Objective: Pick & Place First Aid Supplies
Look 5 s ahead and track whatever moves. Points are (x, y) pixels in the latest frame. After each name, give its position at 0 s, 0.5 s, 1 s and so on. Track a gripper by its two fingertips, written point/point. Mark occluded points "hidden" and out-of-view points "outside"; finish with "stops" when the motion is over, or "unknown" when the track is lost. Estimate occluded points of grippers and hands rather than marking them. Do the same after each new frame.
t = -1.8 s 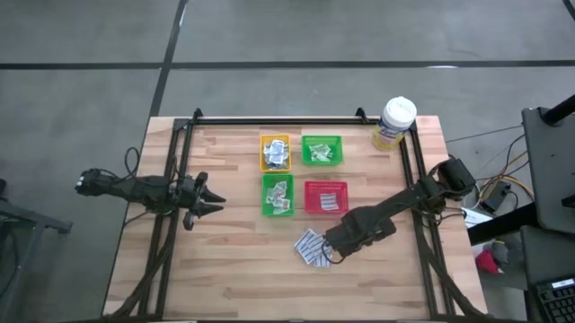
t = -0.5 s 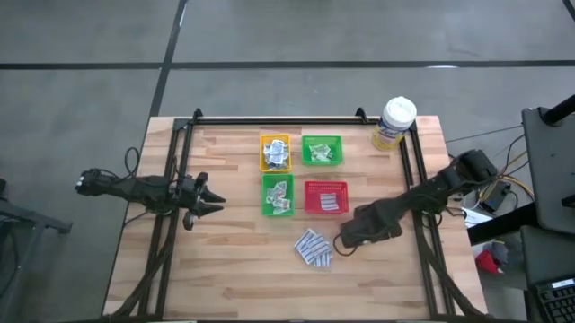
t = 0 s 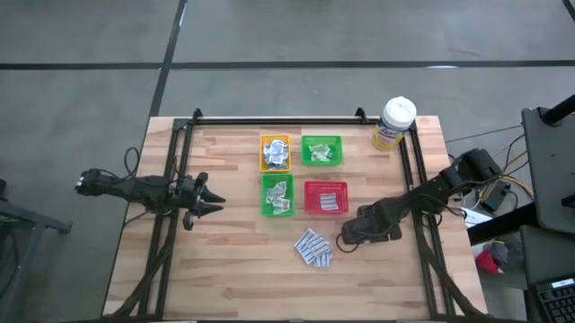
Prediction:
robot's right gripper: (360, 244)/(371, 243) (363, 244)/(367, 243) (367, 242)/(368, 242) (366, 243)/(366, 243) (347, 236)/(347, 236) (326, 193)/(326, 193) (325, 196)/(325, 196) (334, 205)/(334, 205) (327, 203)/(327, 203) stops

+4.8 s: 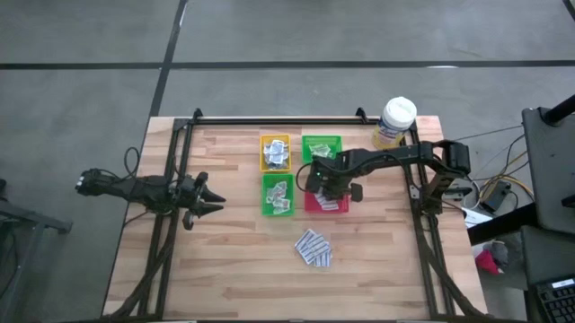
robot's right gripper: (326, 200)/(326, 200) (324, 199)/(329, 200) (320, 220)/(322, 218) (326, 238)/(329, 235) (321, 241)/(326, 235) (319, 238)/(324, 232) (317, 239)/(322, 234) (319, 239)/(323, 235) (318, 238)/(320, 236) (317, 237)/(317, 237) (322, 234)/(322, 234)

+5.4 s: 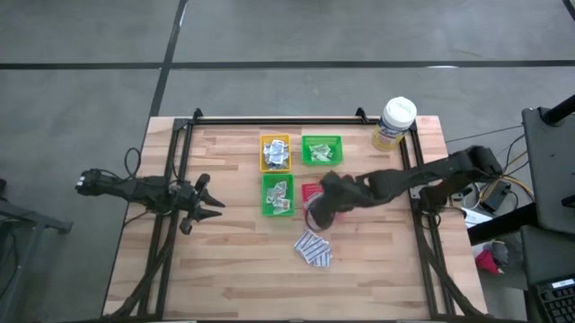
robot's right gripper: (317, 203)/(317, 203) (320, 188)/(320, 188) (324, 196)/(324, 196) (327, 195)/(327, 195) (326, 195)/(330, 192) (321, 204)/(324, 200) (325, 249)/(327, 244) (320, 250)/(324, 245) (317, 244)/(322, 240) stops

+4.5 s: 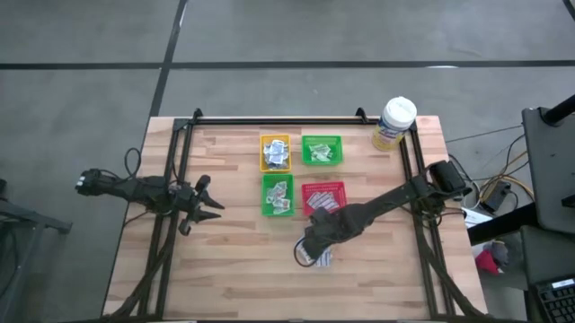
blue-striped white packet: (314, 250) (314, 250) (314, 250) (314, 250) (314, 250) (314, 249) (311, 233) (312, 211) (318, 197) (322, 201) (322, 201)
robot's right gripper: (317, 241)/(323, 236) (319, 243)/(325, 238) (317, 244)/(322, 240) (318, 243)/(320, 241) (321, 242)/(321, 242) (320, 241)/(320, 241) (323, 234)/(323, 233) (320, 193)/(320, 193) (331, 191)/(331, 191) stops

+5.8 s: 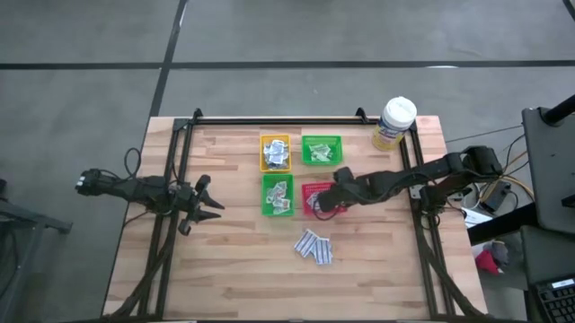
robot's right gripper: (328, 194)/(332, 192) (322, 187)/(325, 185) (308, 178)/(310, 176) (311, 219)/(312, 217) (311, 238)/(313, 236) (321, 246)/(322, 243) (325, 246)/(328, 240) (325, 243)/(328, 236) (326, 243)/(328, 239) (328, 241)/(328, 241) (330, 245)/(330, 245)

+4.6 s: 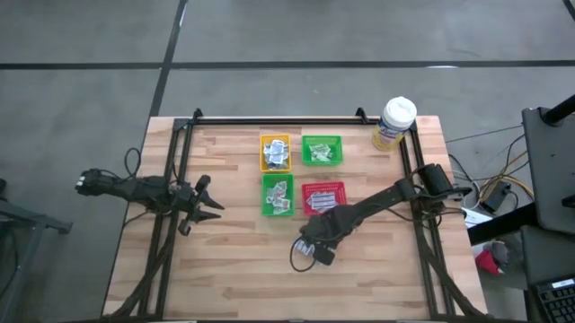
blue-striped white packet: (307, 244) (308, 243) (313, 242) (315, 219) (317, 197) (320, 199) (321, 200) (321, 200) (321, 200) hidden (321, 200)
robot's right gripper: (328, 241)/(329, 241) (330, 244)/(330, 244) (331, 242)/(331, 242) (325, 209)/(325, 209) (329, 195)/(329, 195) (332, 195)/(332, 195) (333, 195)/(334, 195) (331, 195)/(336, 195) (326, 194)/(333, 193) (322, 218)/(327, 214) (319, 234)/(324, 231)

